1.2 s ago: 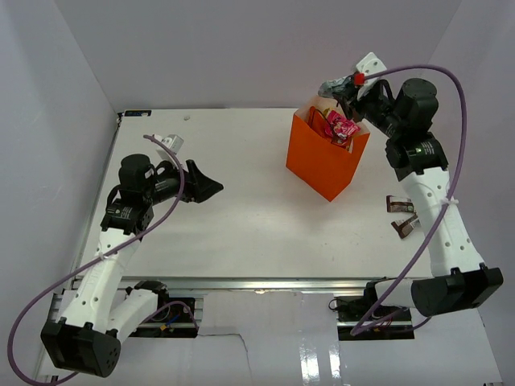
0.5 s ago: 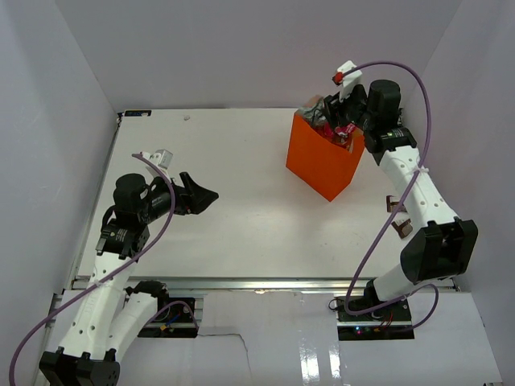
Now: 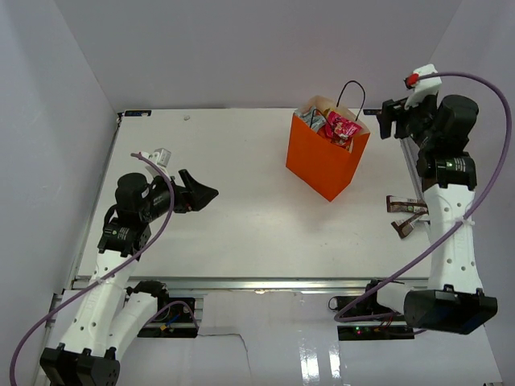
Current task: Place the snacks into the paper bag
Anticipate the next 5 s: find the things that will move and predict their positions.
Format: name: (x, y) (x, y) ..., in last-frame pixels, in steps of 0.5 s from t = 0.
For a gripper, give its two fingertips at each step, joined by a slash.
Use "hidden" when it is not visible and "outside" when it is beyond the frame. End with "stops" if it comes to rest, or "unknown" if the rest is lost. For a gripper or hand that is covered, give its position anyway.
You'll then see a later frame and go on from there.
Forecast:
brown snack bar: (409, 224) (409, 224) (409, 224) (405, 222) (400, 210) (366, 136) (343, 117) (336, 125) stops
robot's left gripper: (198, 191)/(217, 190) (205, 192)/(222, 189) (208, 200)/(224, 195) (207, 204)/(223, 199) (208, 204)/(224, 199) (208, 202)/(224, 199) (207, 202)/(223, 199) (207, 202)/(223, 199) (210, 204)/(226, 200) stops
robot's right gripper: (377, 114)/(403, 105) (396, 212)/(423, 219) (402, 216)/(422, 227) (404, 219)/(410, 223) (398, 205)/(400, 205) (364, 131)/(366, 130) (339, 118)/(343, 114) (359, 119)/(379, 107) (384, 184)/(408, 194) (392, 197)/(413, 211) (392, 198)/(410, 211)

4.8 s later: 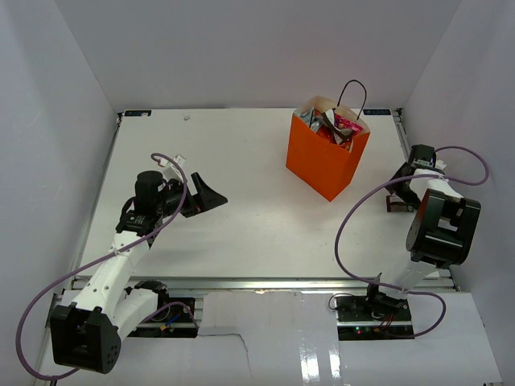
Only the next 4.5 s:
brown snack bar: (406, 205) (405, 203) (397, 195) (394, 131) (354, 106) (336, 116) (335, 125) (339, 129) stops
robot's left gripper: (211, 204)/(226, 199) (211, 202)/(227, 197) (211, 201)/(226, 196) (210, 201)/(225, 197) (209, 204)/(225, 201) (209, 205)/(224, 202) (208, 206)/(224, 203) (205, 192)/(222, 190) (198, 184)/(216, 184) unknown
robot's right gripper: (395, 195)/(414, 209) (396, 199)/(404, 205) (387, 196)/(393, 198) (382, 138)/(389, 135) (343, 109)/(348, 103) (332, 130)/(335, 124) (331, 142)/(346, 119) (348, 140)/(373, 121) (355, 172)/(383, 167) unknown

